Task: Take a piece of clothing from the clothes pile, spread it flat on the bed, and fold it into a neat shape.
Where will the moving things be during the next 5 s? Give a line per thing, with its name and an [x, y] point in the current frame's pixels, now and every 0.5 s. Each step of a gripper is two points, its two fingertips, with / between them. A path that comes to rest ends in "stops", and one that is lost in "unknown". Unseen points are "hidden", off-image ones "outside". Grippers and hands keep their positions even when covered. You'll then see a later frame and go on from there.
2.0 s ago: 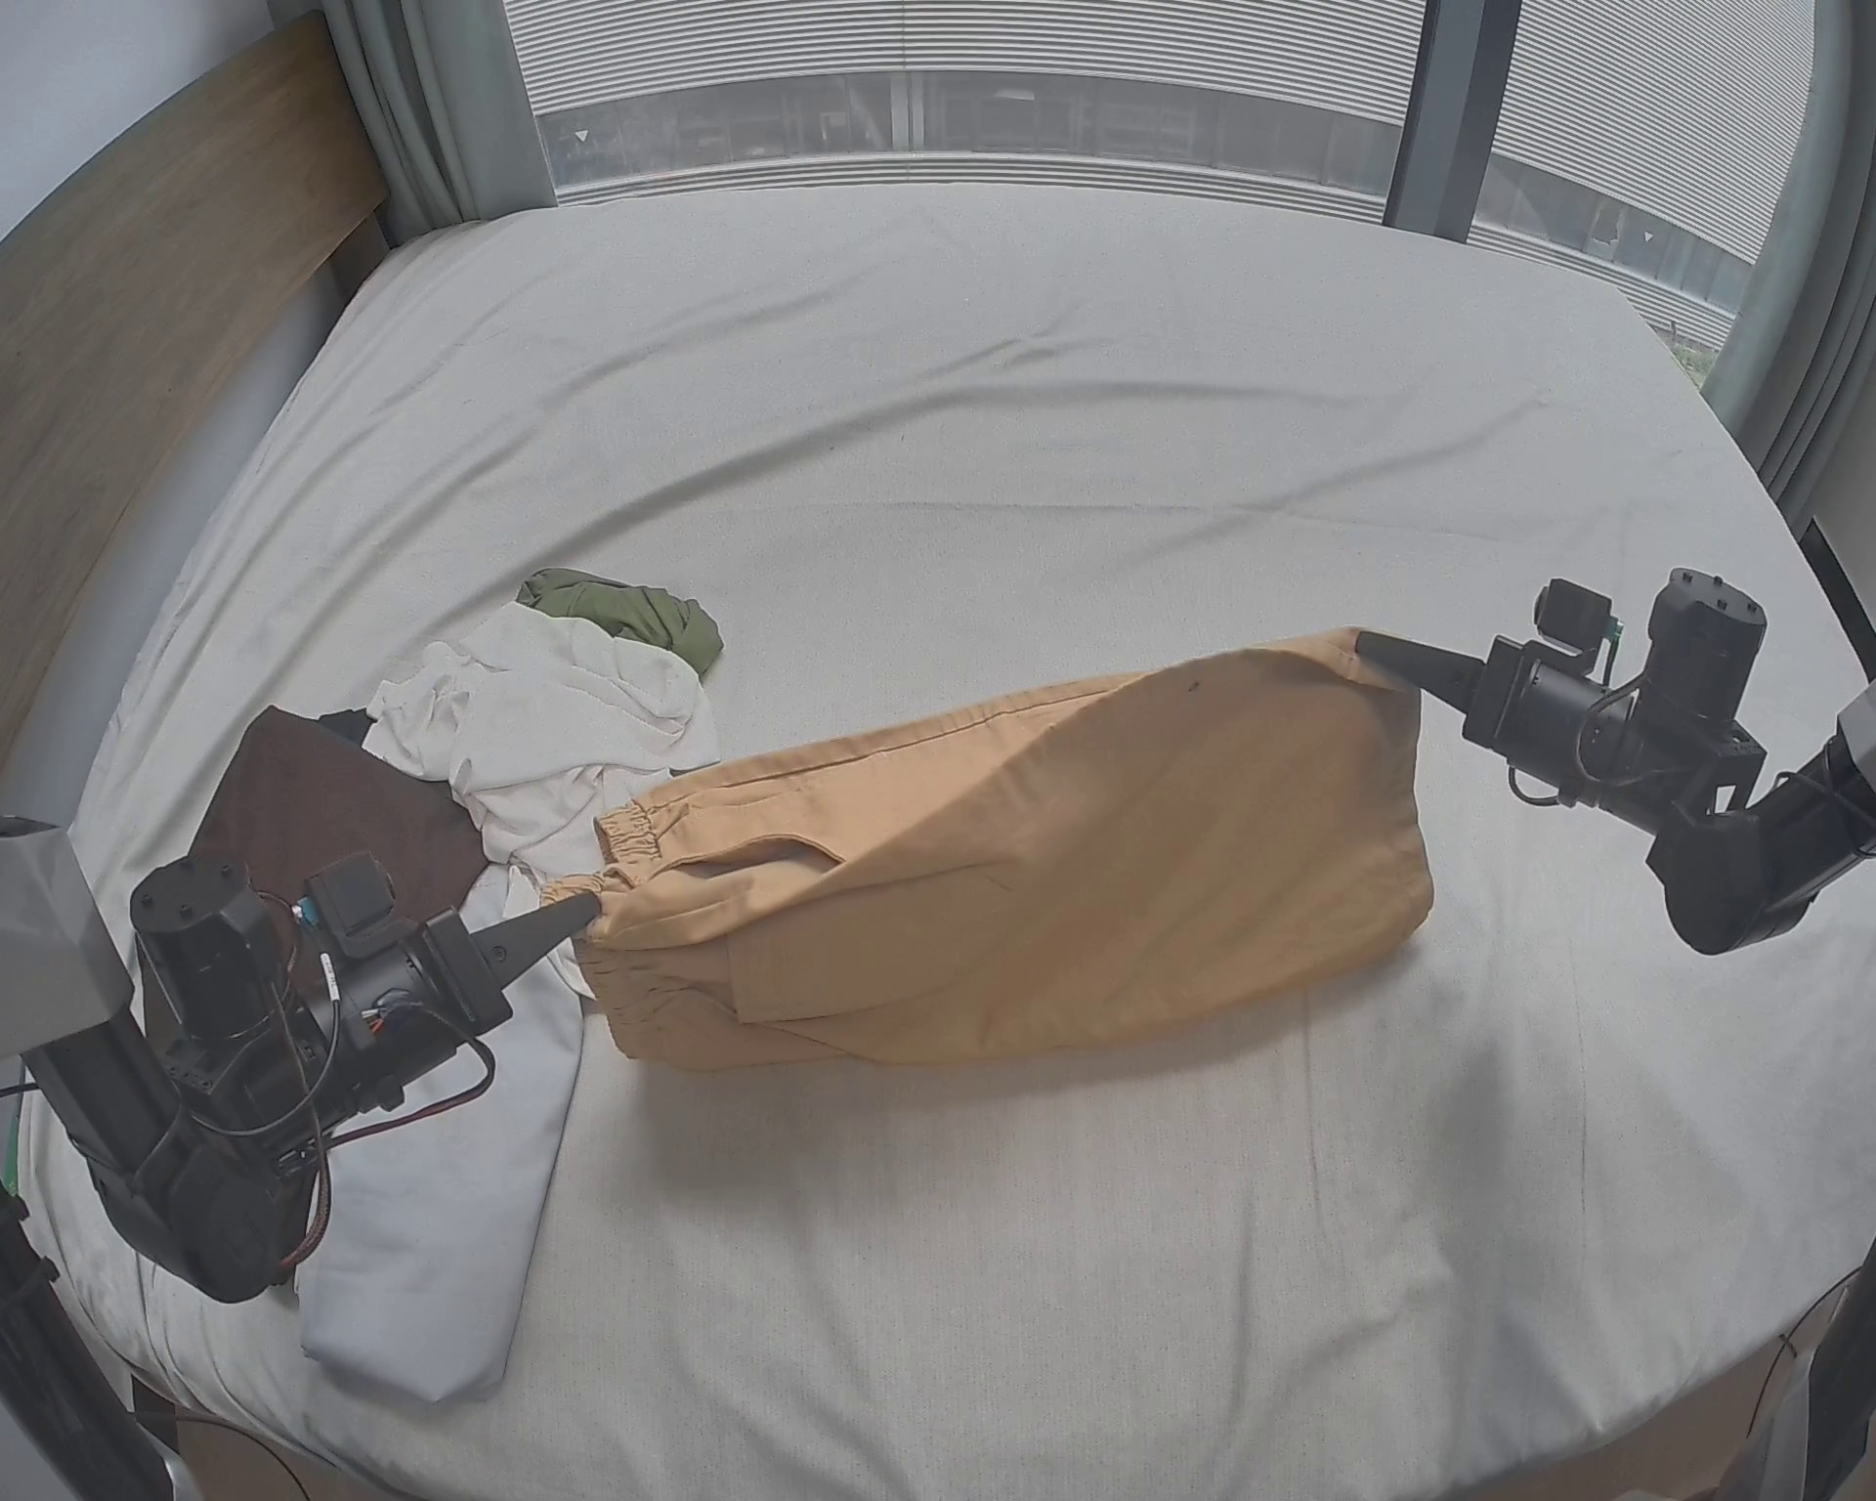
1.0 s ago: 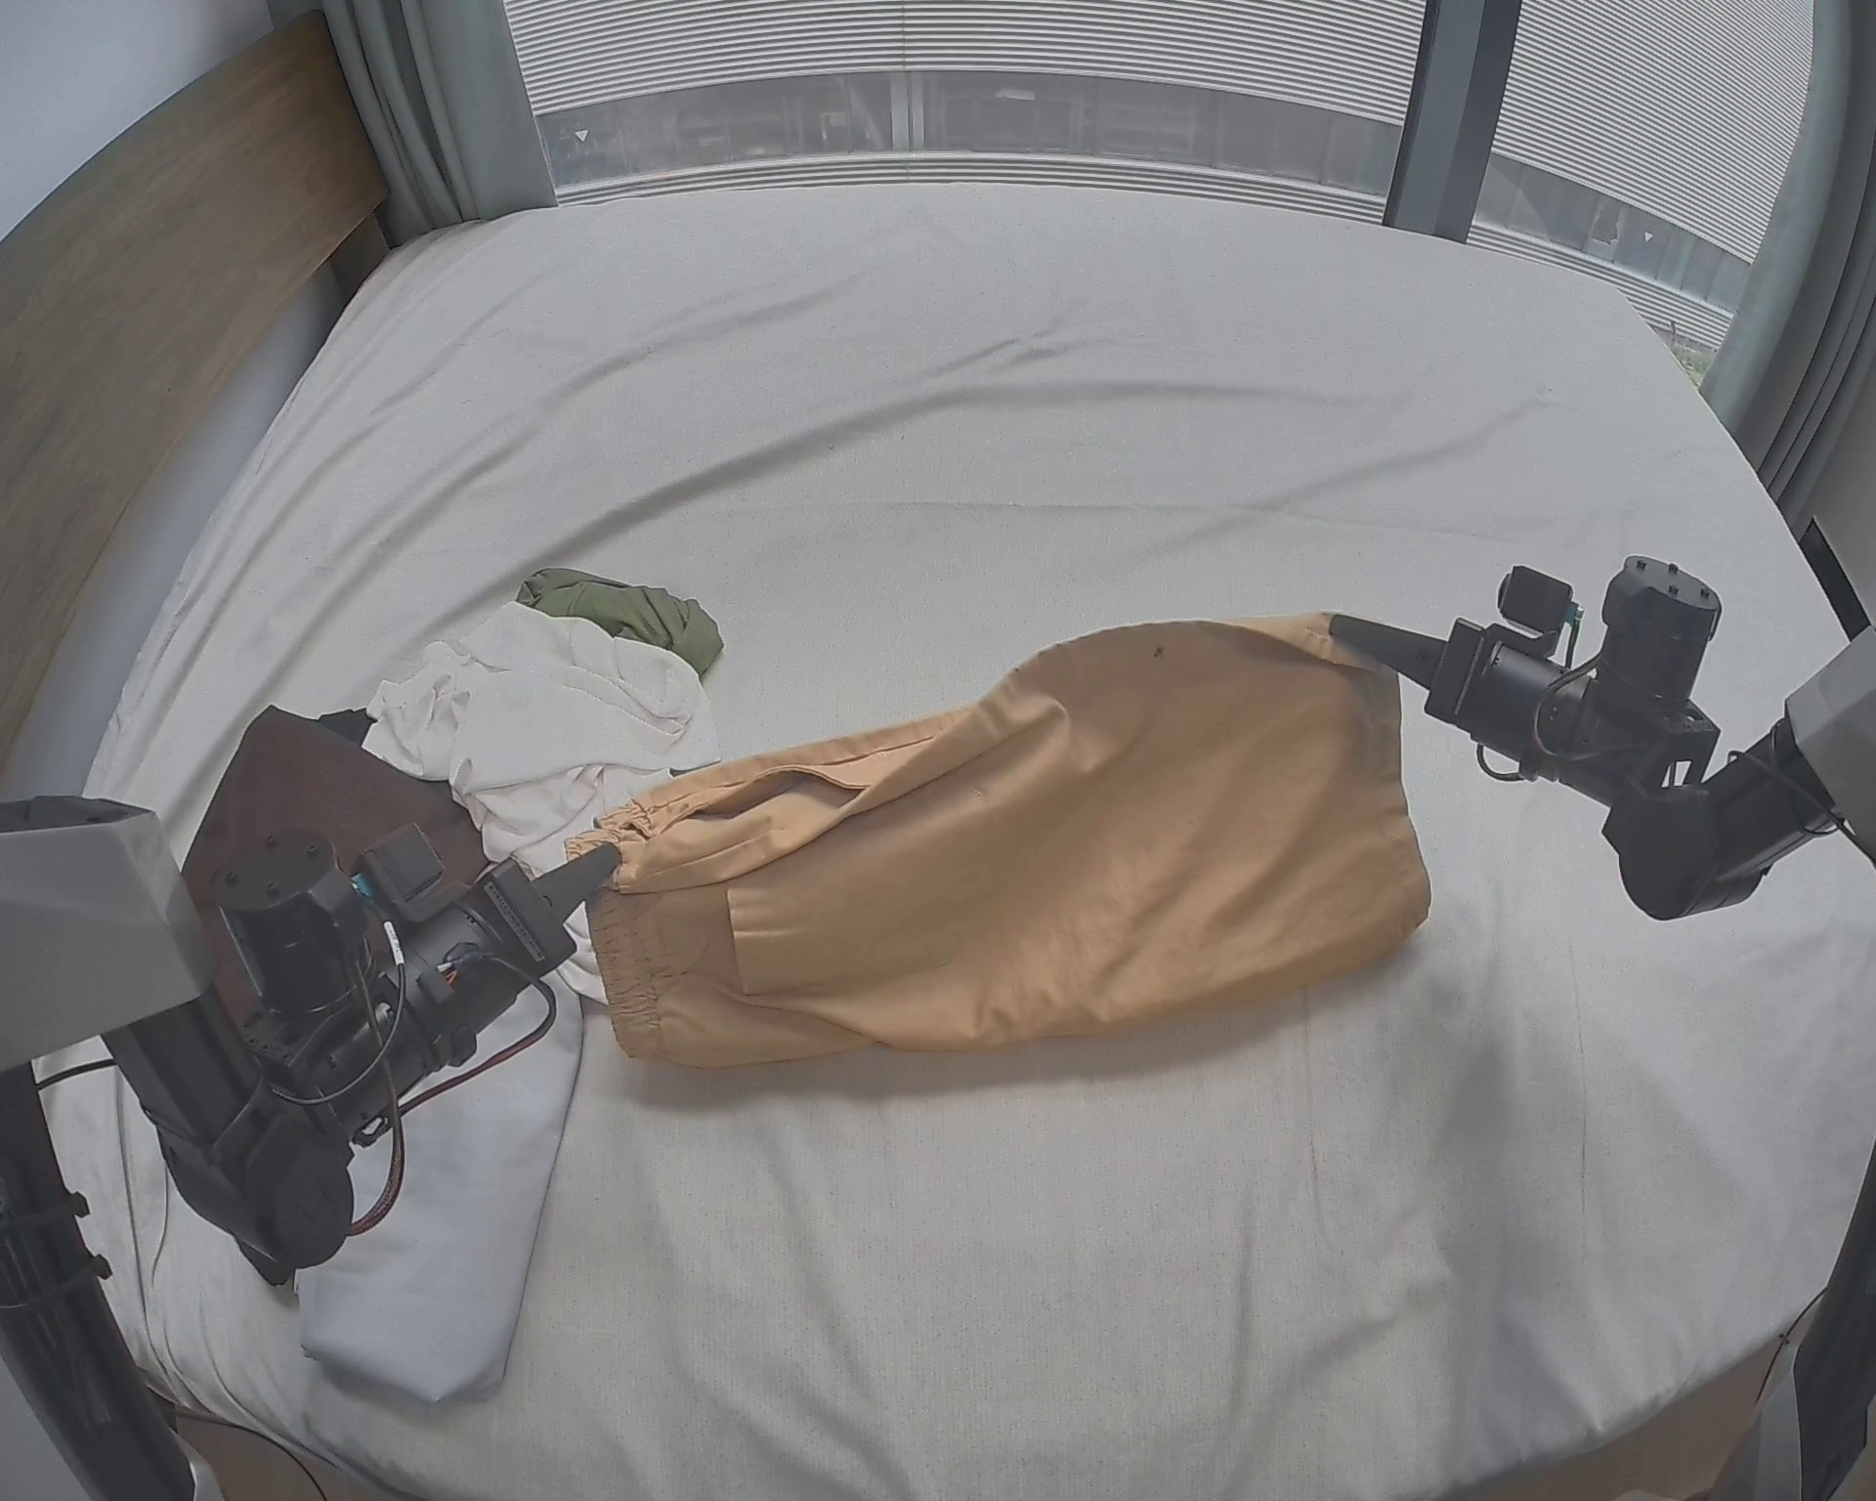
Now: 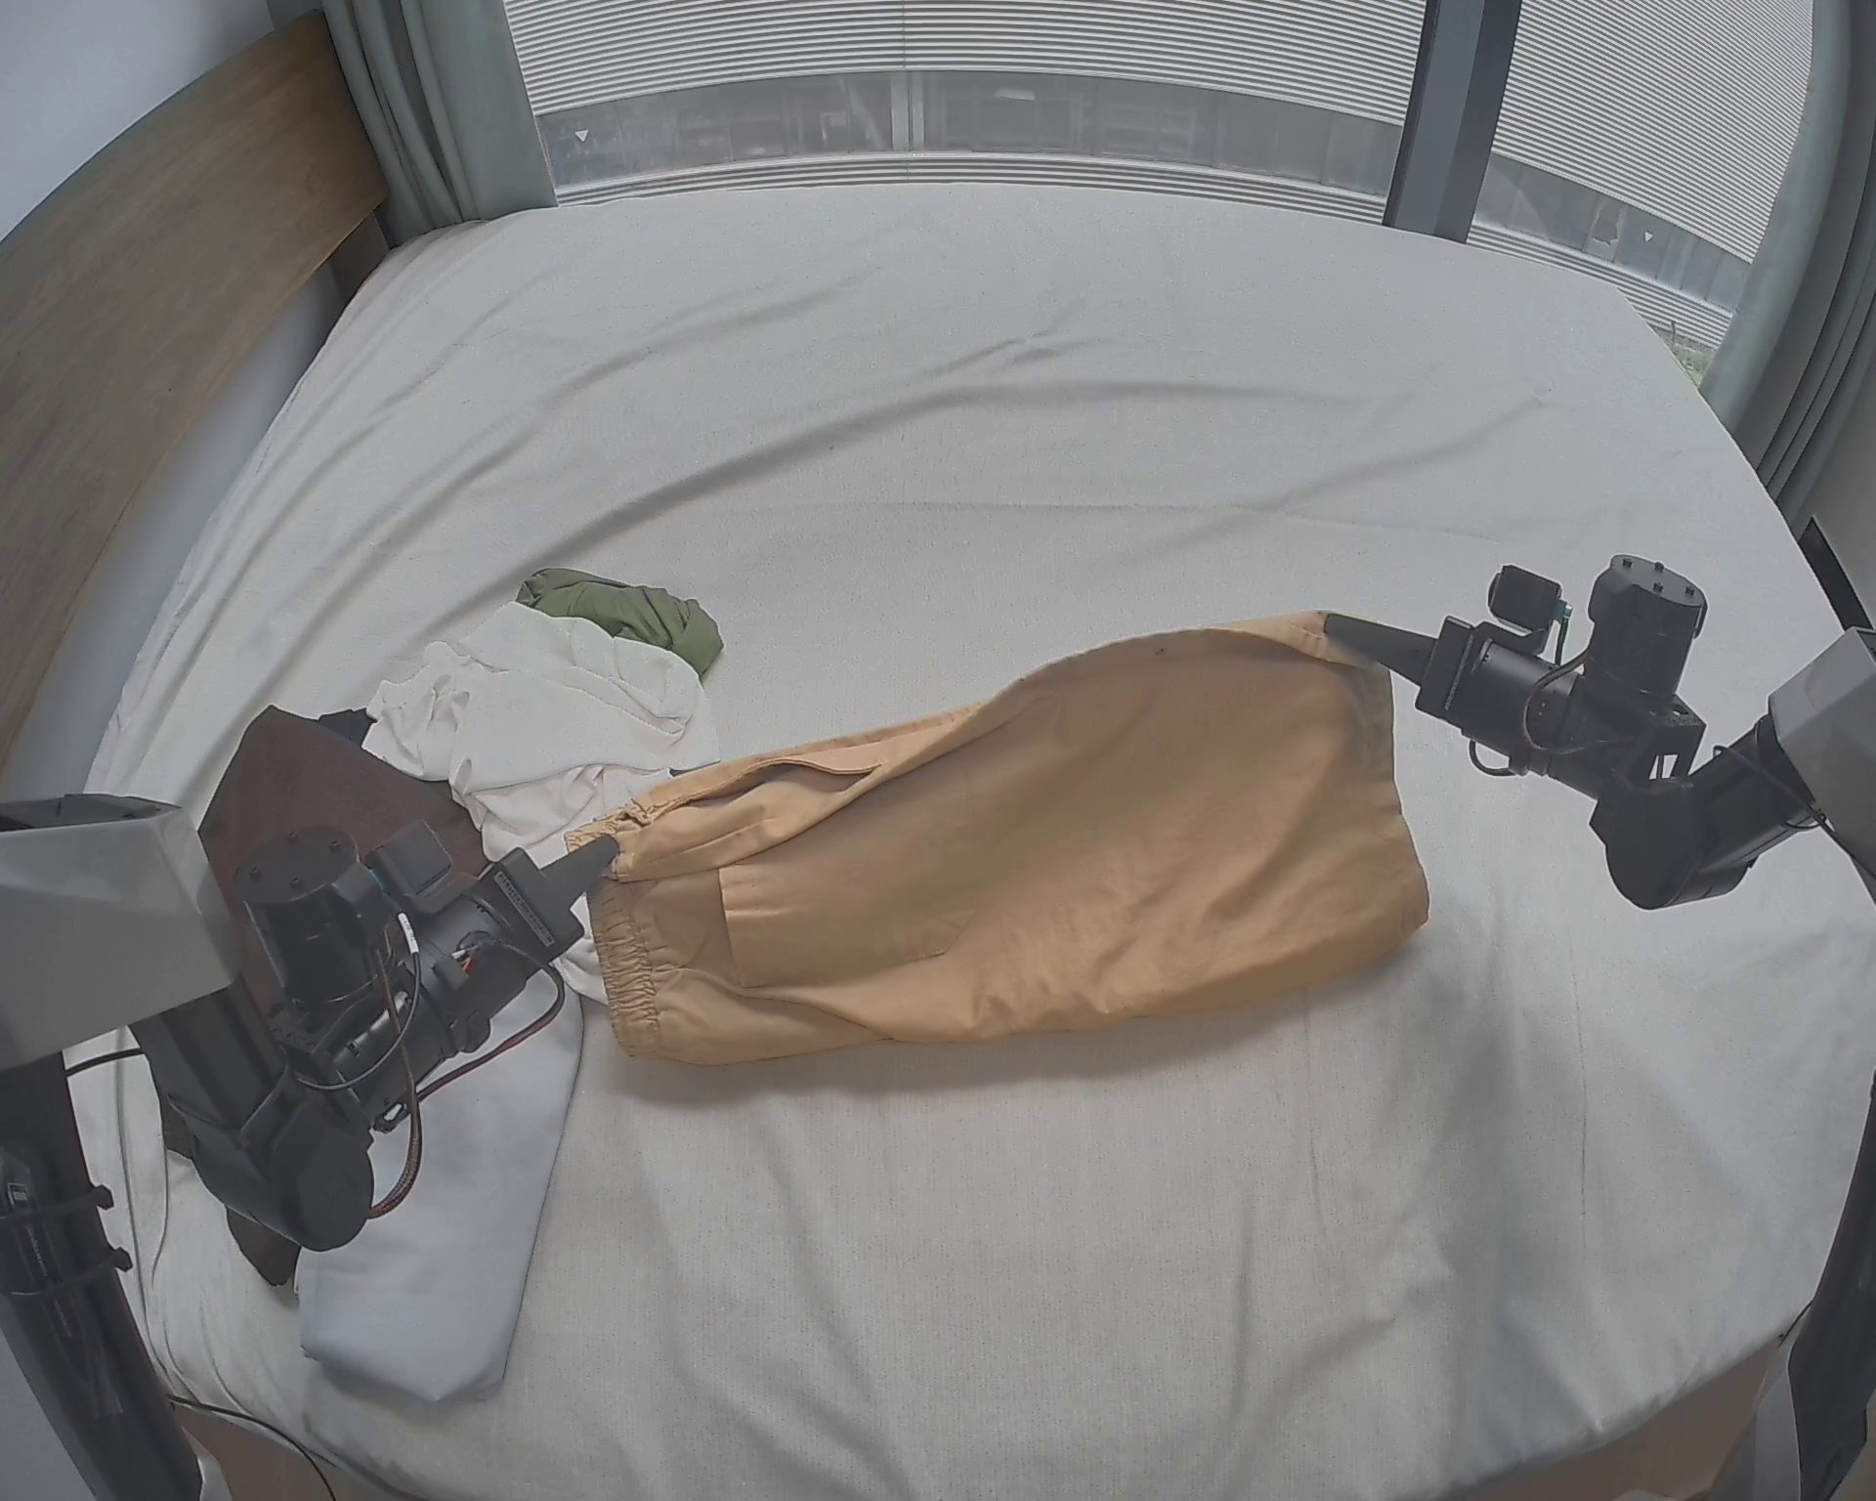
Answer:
tan shorts: [1038, 844] [1031, 850] [1016, 865] [1005, 877] stops
robot's left gripper: [602, 848]/[608, 843] [596, 853]/[611, 841] [534, 834]/[607, 769] [552, 815]/[624, 751] [576, 808]/[644, 764] [574, 862]/[680, 885] [555, 897]/[670, 944] stops
robot's right gripper: [1335, 615]/[1338, 616] [1332, 618]/[1334, 619] [1290, 582]/[1348, 604] [1336, 702]/[1388, 720] [1403, 812]/[1443, 807] [1399, 893]/[1448, 898] [1380, 960]/[1435, 966] [1373, 968]/[1430, 979] [1323, 967]/[1385, 975] [1255, 926]/[1321, 936] [1232, 914]/[1298, 928]

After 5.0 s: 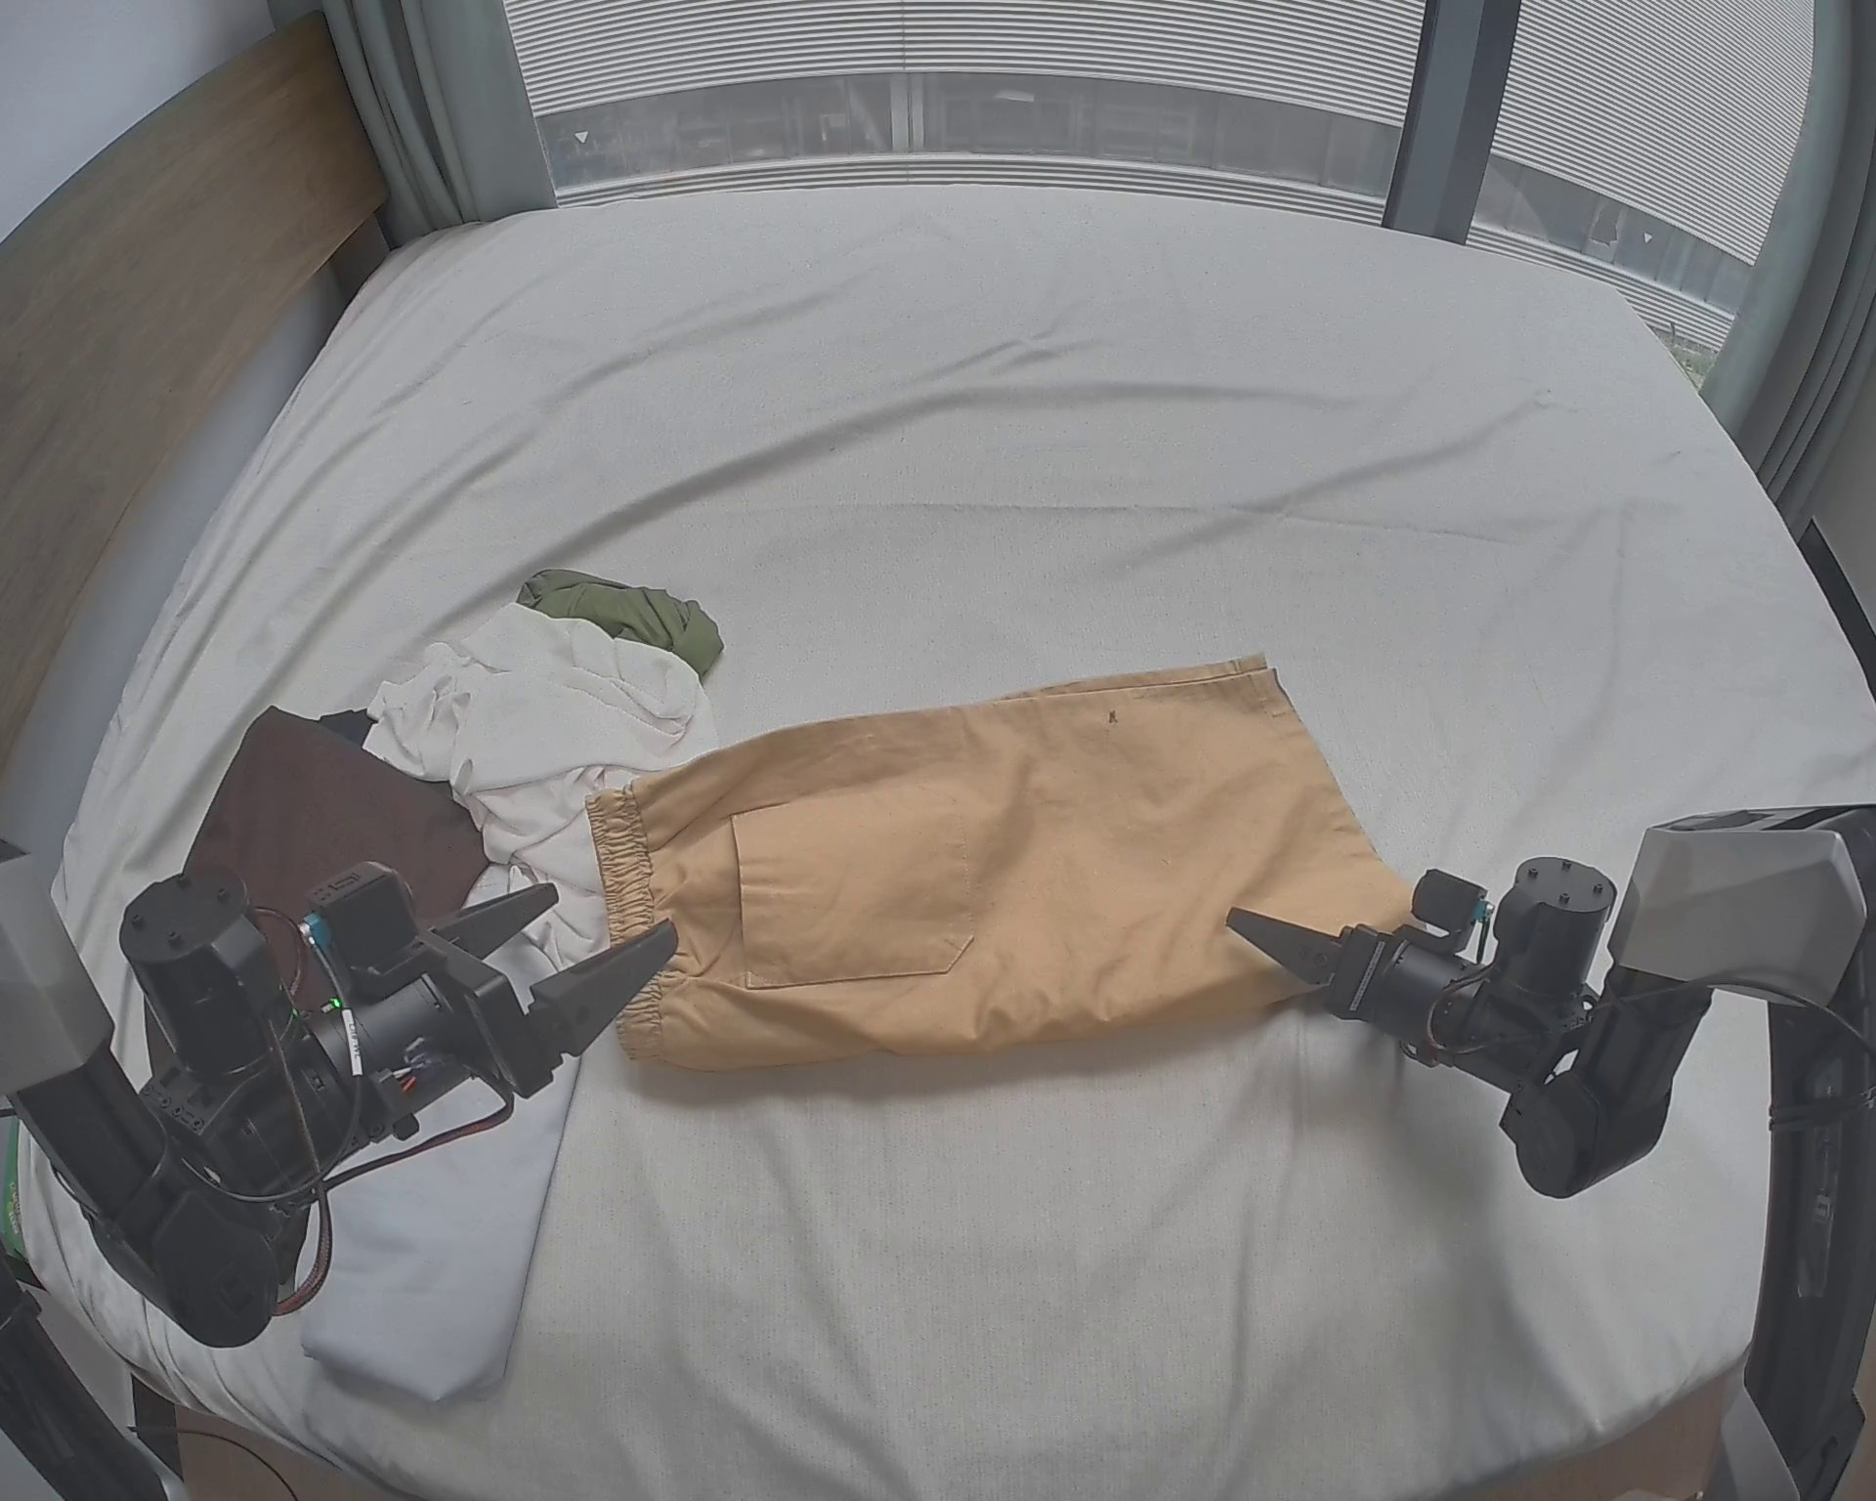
tan shorts: [1005, 877] [1005, 877] [1008, 882] [1020, 906] [1052, 938] [1090, 992] [1125, 1042] [1150, 1075] [1178, 1112] stops
robot's right gripper: [1232, 914]/[1298, 928] [1236, 931]/[1274, 939] [1246, 958]/[1251, 958] [1270, 986]/[1275, 986] [1299, 1056]/[1305, 1055] [1338, 1127]/[1345, 1126] [1376, 1180]/[1382, 1178] [1398, 1228]/[1405, 1227] [1440, 1250]/[1447, 1249] [1415, 1249]/[1491, 1240] [1519, 1157]/[1603, 1169]

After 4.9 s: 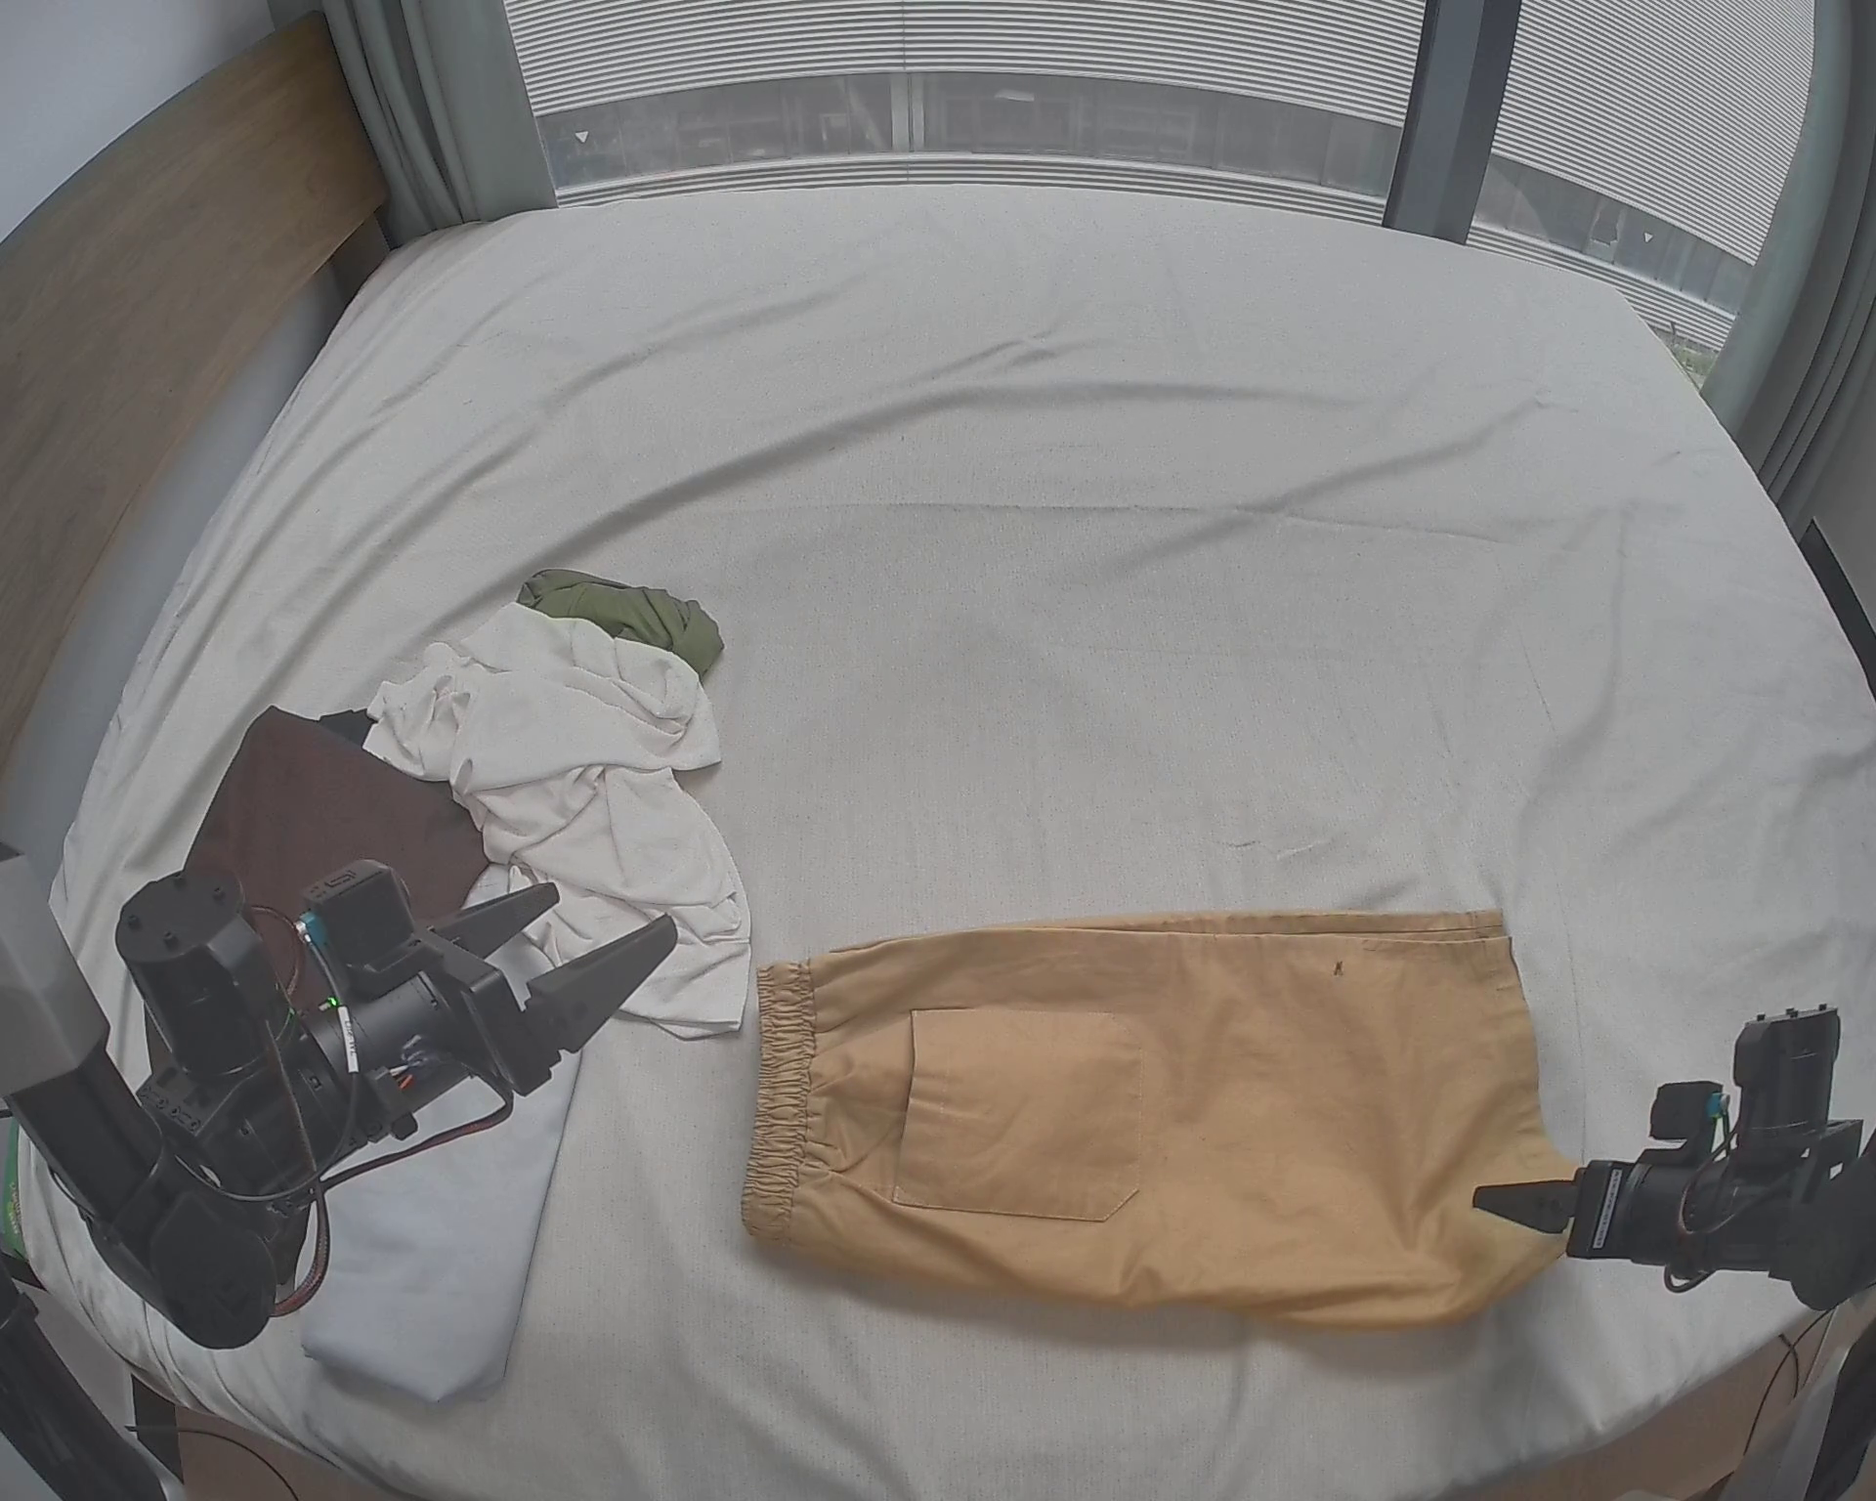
robot's left gripper: [553, 889]/[665, 927] [557, 896]/[669, 935] [573, 943]/[681, 990] [605, 1007]/[706, 1048] [655, 1070]/[759, 1107] [691, 1101]/[798, 1128] [741, 1121]/[846, 1140] [790, 1122]/[888, 1114] [827, 1120]/[915, 1084] [844, 1128]/[925, 1076] [871, 1124]/[882, 1117]
robot's right gripper: [1493, 1181]/[1579, 1190] [1530, 1057]/[1613, 1058] [1416, 953]/[1504, 923] [1378, 917]/[1467, 883] [1371, 927]/[1460, 890] [1367, 933]/[1456, 896] [1362, 940]/[1451, 903] [1352, 948]/[1442, 908] [1340, 959]/[1431, 915] stops

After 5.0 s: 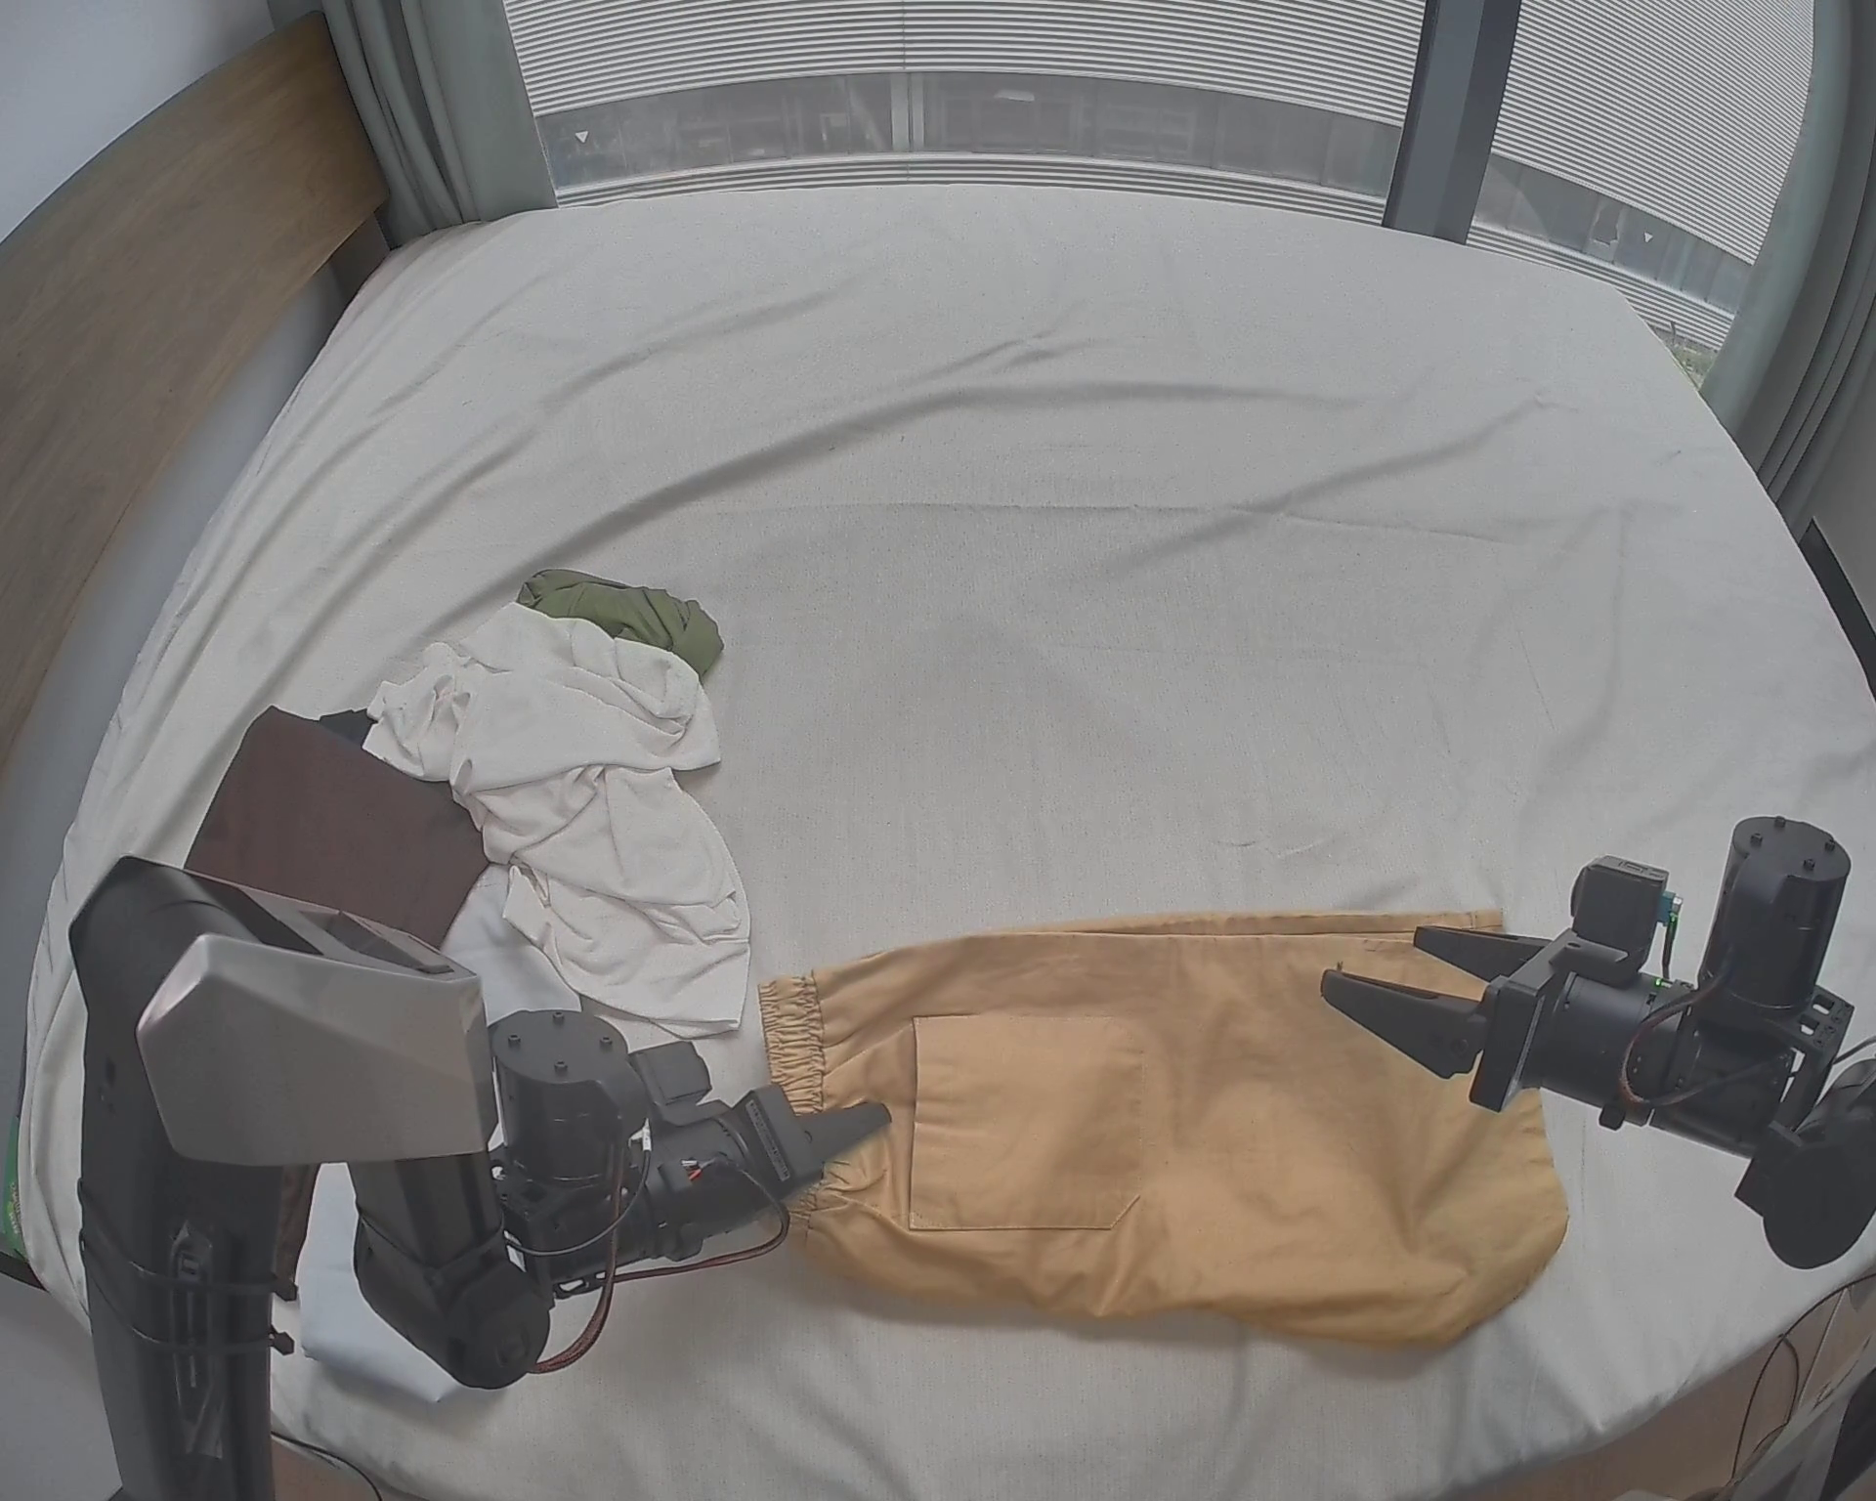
tan shorts: [1181, 1126] [1123, 1133] [1076, 1140] [1042, 1147] [1058, 1150] [1102, 1152] [1140, 1146] [1184, 1143] [1207, 1148] [1229, 1153] [1252, 1158]
robot's left gripper: [871, 1124]/[882, 1117] [786, 1120]/[798, 1115] [726, 1119]/[738, 1115] [678, 1122]/[689, 1120] [768, 1111]/[781, 1110] [871, 1091]/[884, 1091] [973, 1065]/[987, 1065] [1103, 1060]/[1119, 1062] [1267, 1036]/[1286, 1037] [1393, 1076]/[1413, 1077] [1359, 1117]/[1406, 1120]
robot's right gripper: [1331, 970]/[1422, 925] [1316, 1000]/[1409, 953] [1309, 1027]/[1403, 981] [1303, 1030]/[1397, 983] [1298, 1027]/[1392, 981] [1318, 986]/[1408, 941] [1371, 924]/[1449, 890] [1412, 871]/[1485, 847] [1465, 805]/[1529, 797] [1477, 787]/[1539, 782] [1479, 786]/[1539, 782]

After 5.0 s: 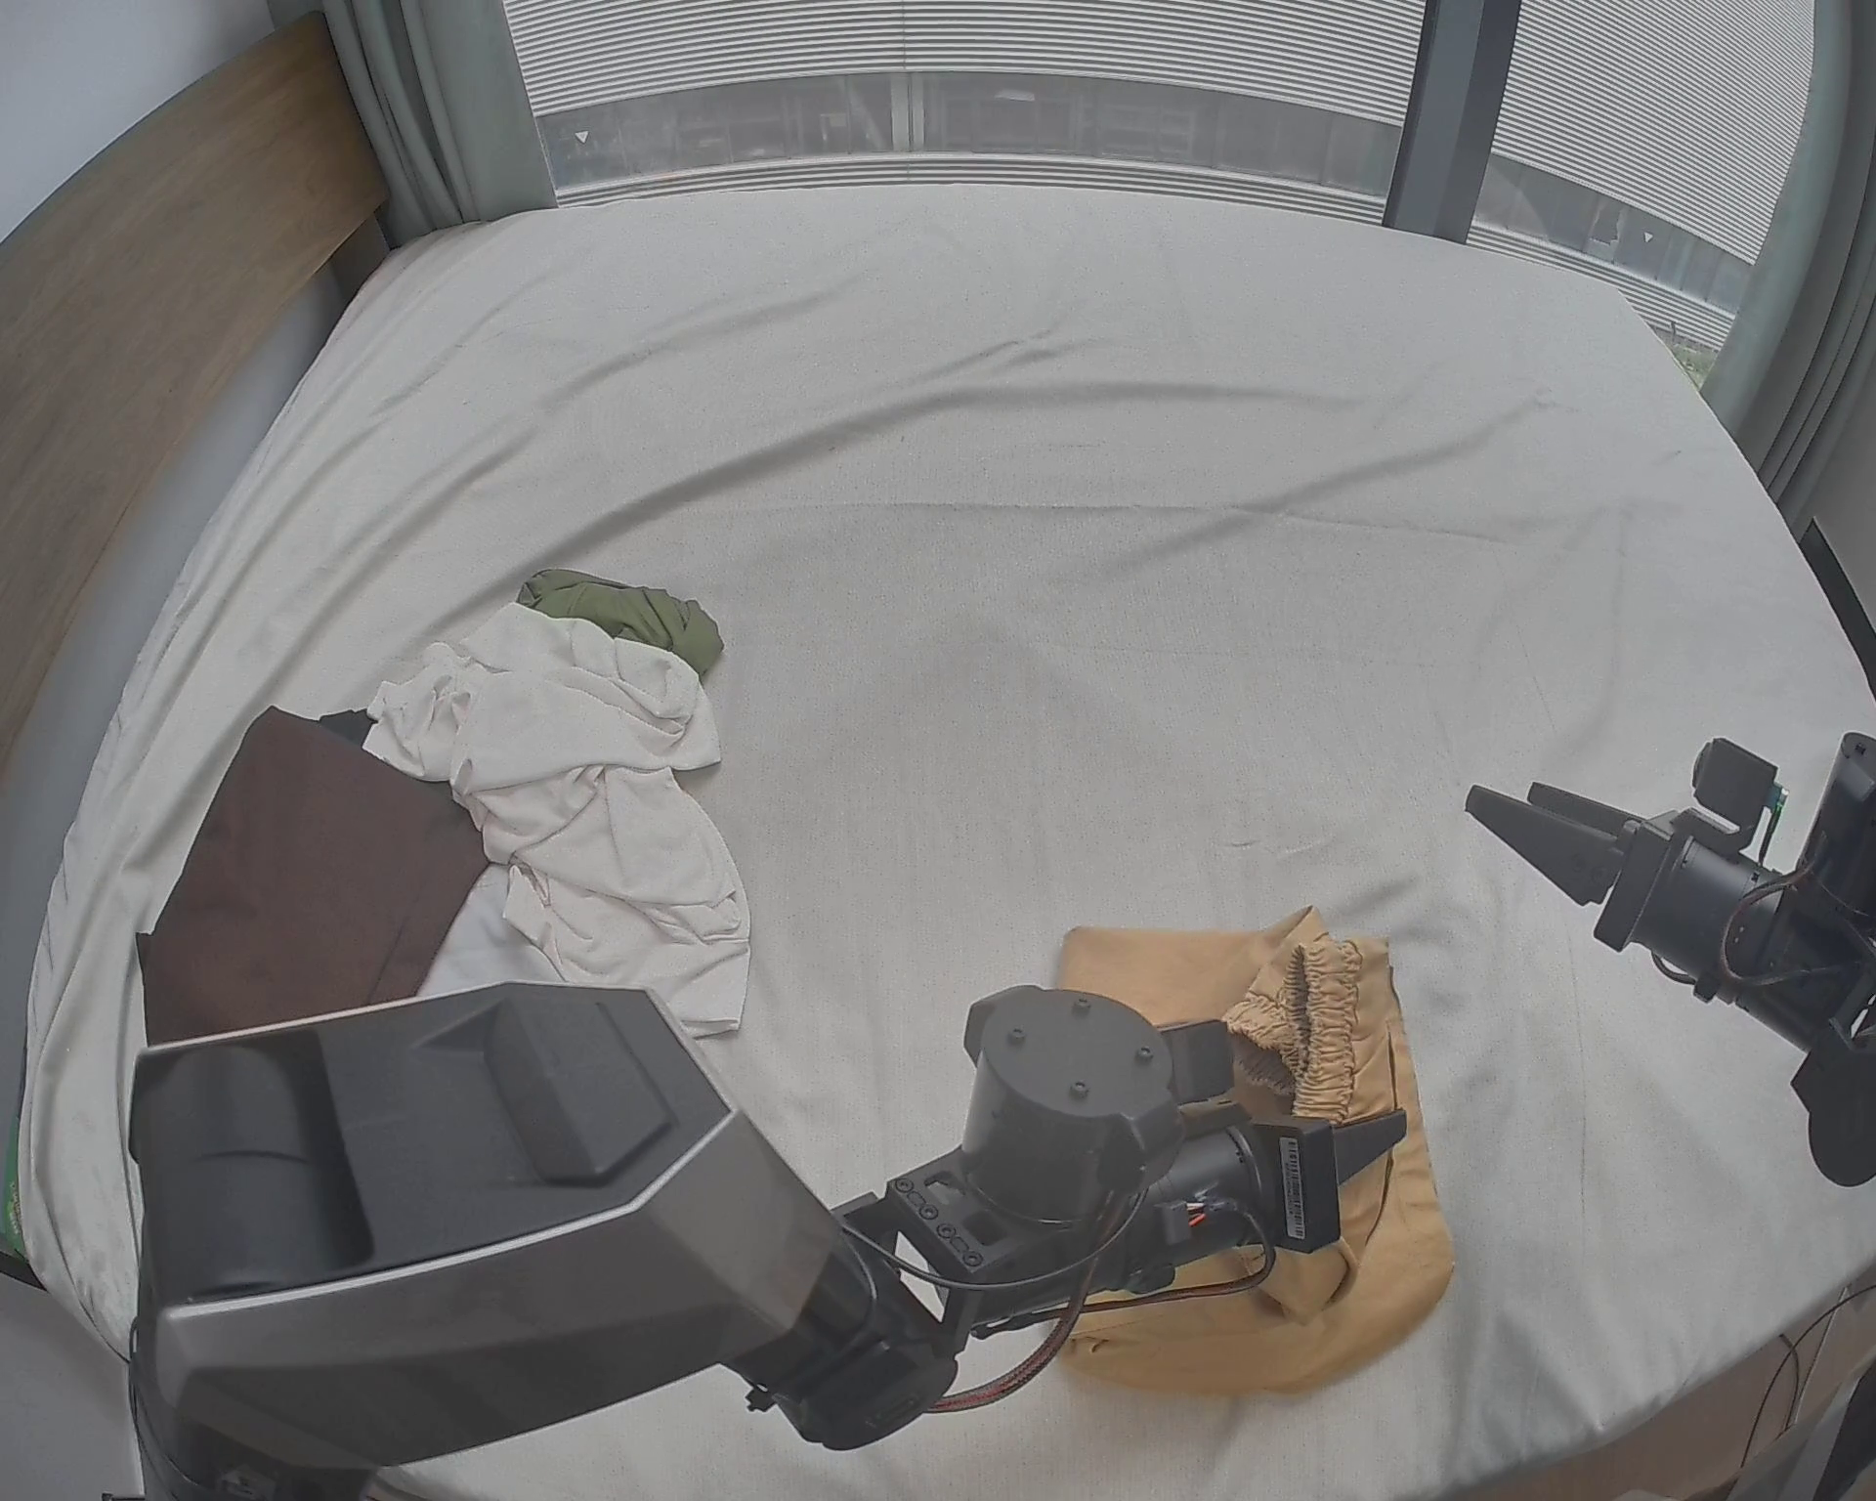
robot's left gripper: [1359, 1117]/[1406, 1120] [1270, 1141]/[1412, 1150] [1161, 1102]/[1314, 1118] [880, 1025]/[1025, 1035] [752, 988]/[883, 1013] [722, 1052]/[848, 1102] [722, 1082]/[848, 1146] stops
robot's right gripper: [1479, 786]/[1539, 782] [1481, 786]/[1541, 781] [1473, 811]/[1534, 803] [1446, 909]/[1514, 890] [1470, 1059]/[1540, 1040] [1510, 1116]/[1582, 1098] [1481, 1199]/[1559, 1186] [1454, 1249]/[1534, 1246] [1426, 1274]/[1508, 1273] [1395, 1270]/[1477, 1267] [1347, 1282]/[1422, 1276]

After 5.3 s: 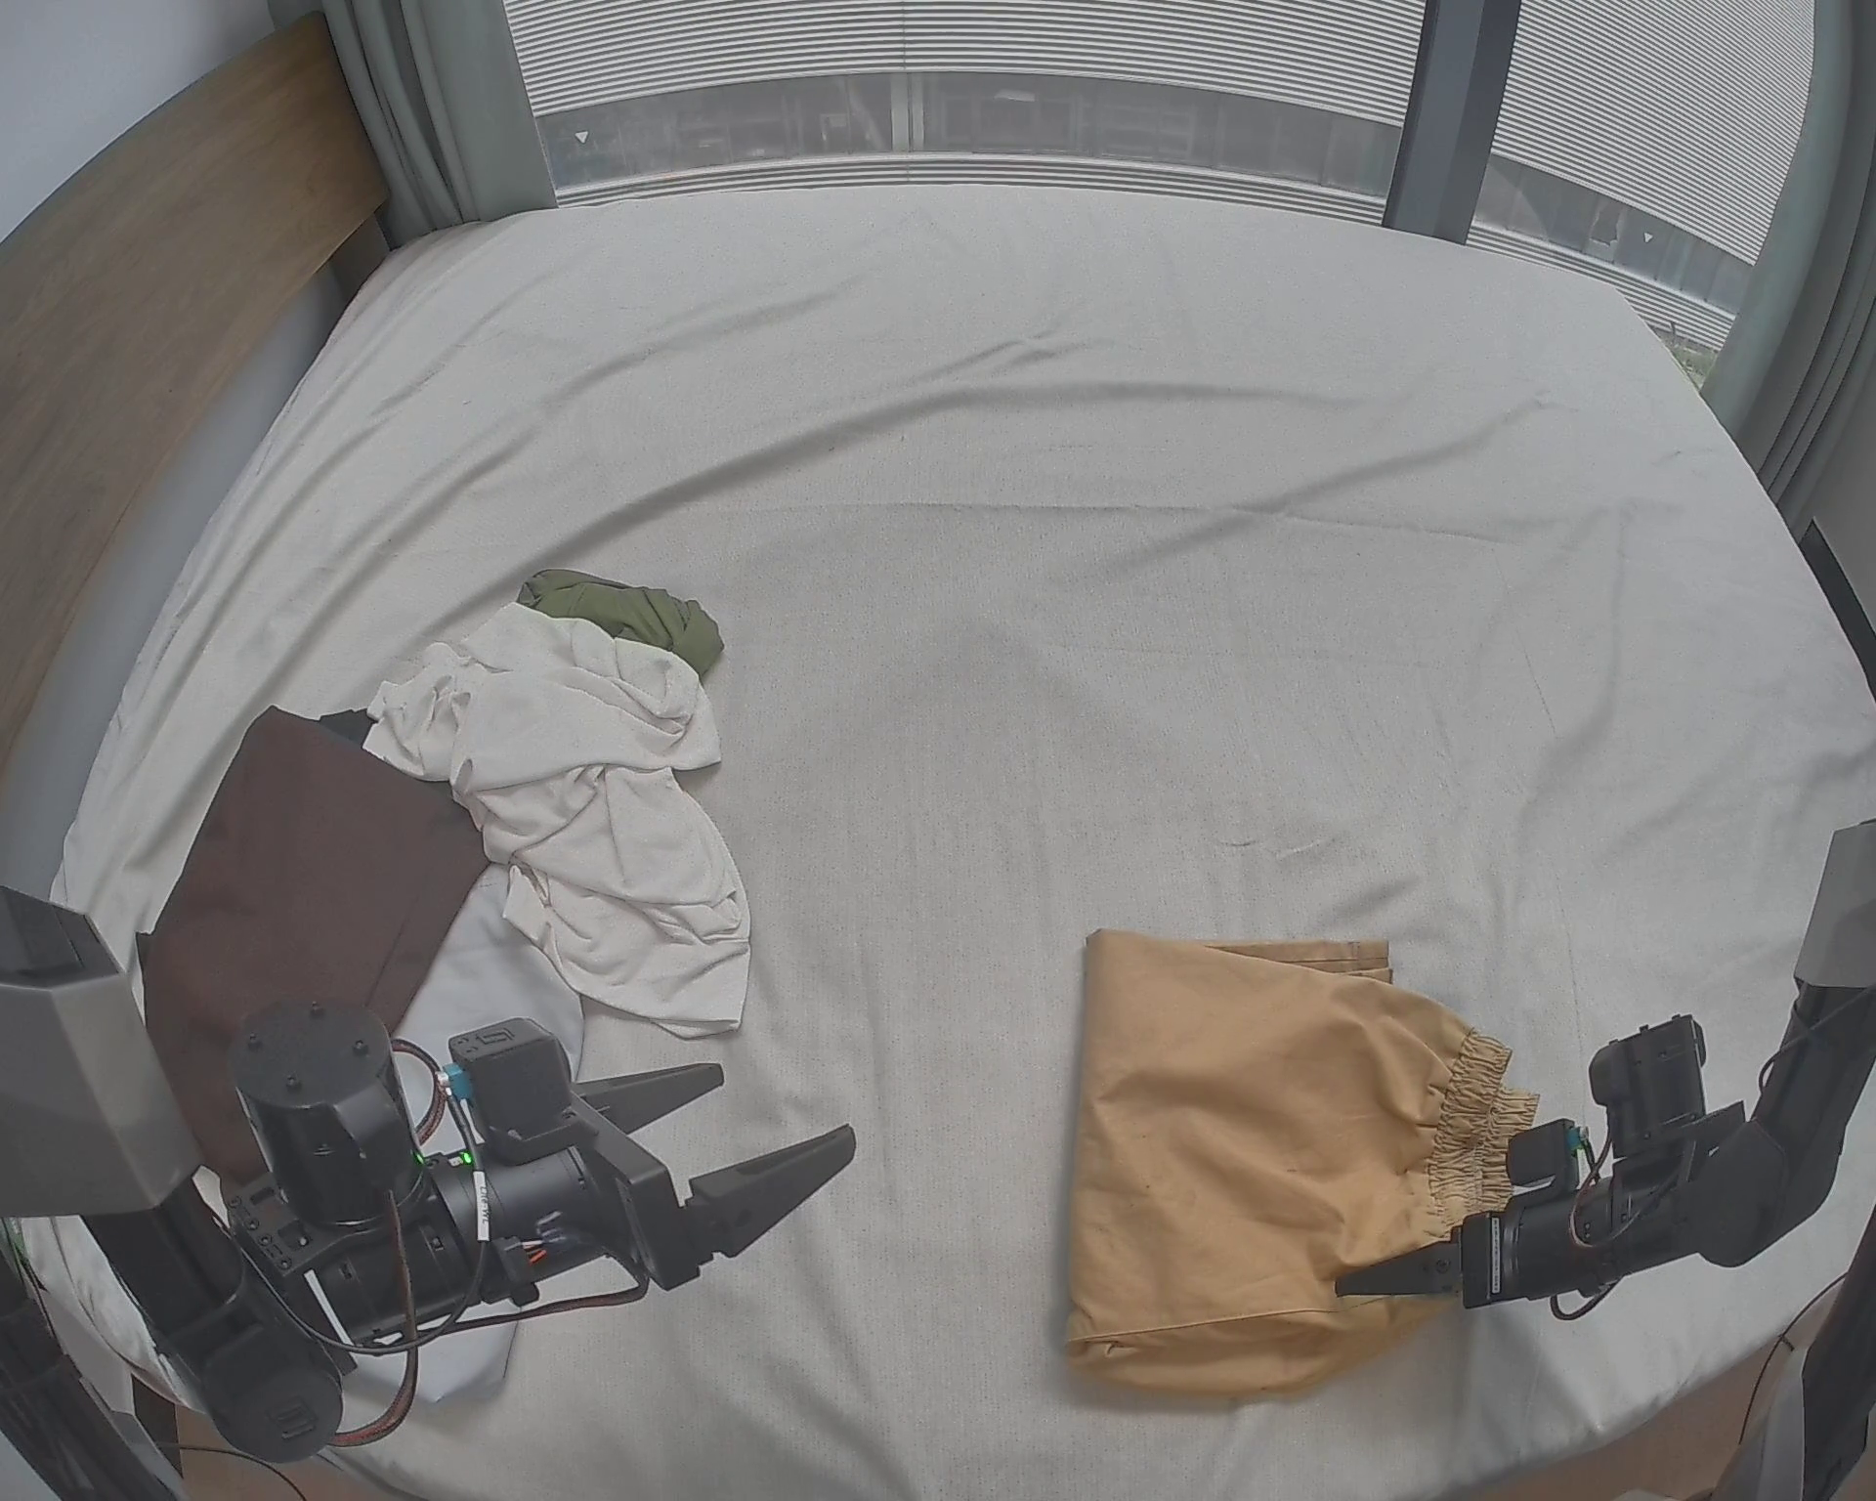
tan shorts: [1281, 1161] [1270, 1154] [1259, 1143] [1252, 1107] [1242, 1031] [1231, 931] [1202, 822] [1151, 708] [1099, 594] [1066, 552] [1049, 557]
robot's left gripper: [719, 1071]/[845, 1138] [719, 1070]/[845, 1138] [717, 1061]/[843, 1129] [715, 1059]/[841, 1127] [710, 1048]/[837, 1117] [706, 1041]/[833, 1110] [701, 1041]/[829, 1111] [694, 1034]/[820, 1106] [689, 1034]/[815, 1105] stops
robot's right gripper: [1340, 1276]/[1414, 1269] [1355, 1244]/[1369, 1244] [1328, 1175]/[1340, 1171] [1337, 1102]/[1346, 1097] [1352, 945]/[1358, 943] [1348, 812]/[1354, 815] [1330, 700]/[1336, 707] [1284, 579]/[1292, 591] [1196, 452]/[1207, 466] [1124, 392]/[1137, 405] [1120, 521]/[1132, 532]

